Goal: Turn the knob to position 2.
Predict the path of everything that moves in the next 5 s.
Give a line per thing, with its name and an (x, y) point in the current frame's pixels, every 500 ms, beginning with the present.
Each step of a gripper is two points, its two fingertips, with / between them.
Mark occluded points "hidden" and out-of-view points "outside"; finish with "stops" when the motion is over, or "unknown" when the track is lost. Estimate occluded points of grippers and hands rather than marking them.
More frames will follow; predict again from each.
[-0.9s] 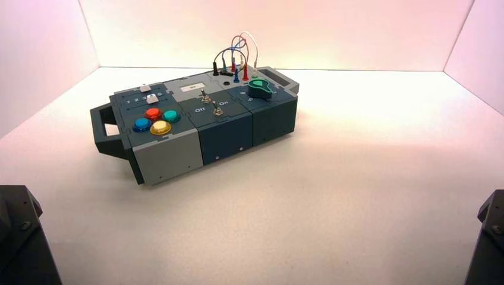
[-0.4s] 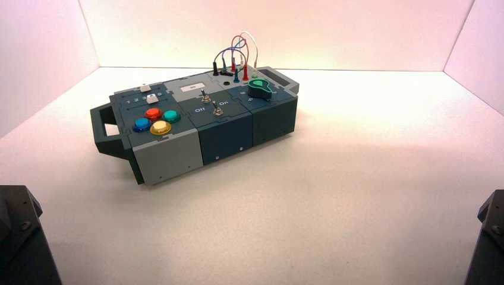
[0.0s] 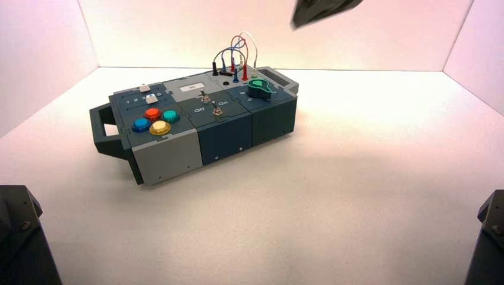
robot's right gripper: (297, 20)/(297, 20) (254, 89)/(254, 89) (271, 82)/(271, 82) (271, 86)/(271, 86) (271, 86)/(271, 86) (277, 80)/(277, 80) (273, 74)/(273, 74) (275, 80)/(275, 80) (273, 77)/(273, 77) (273, 76)/(273, 76) (291, 63)/(291, 63)

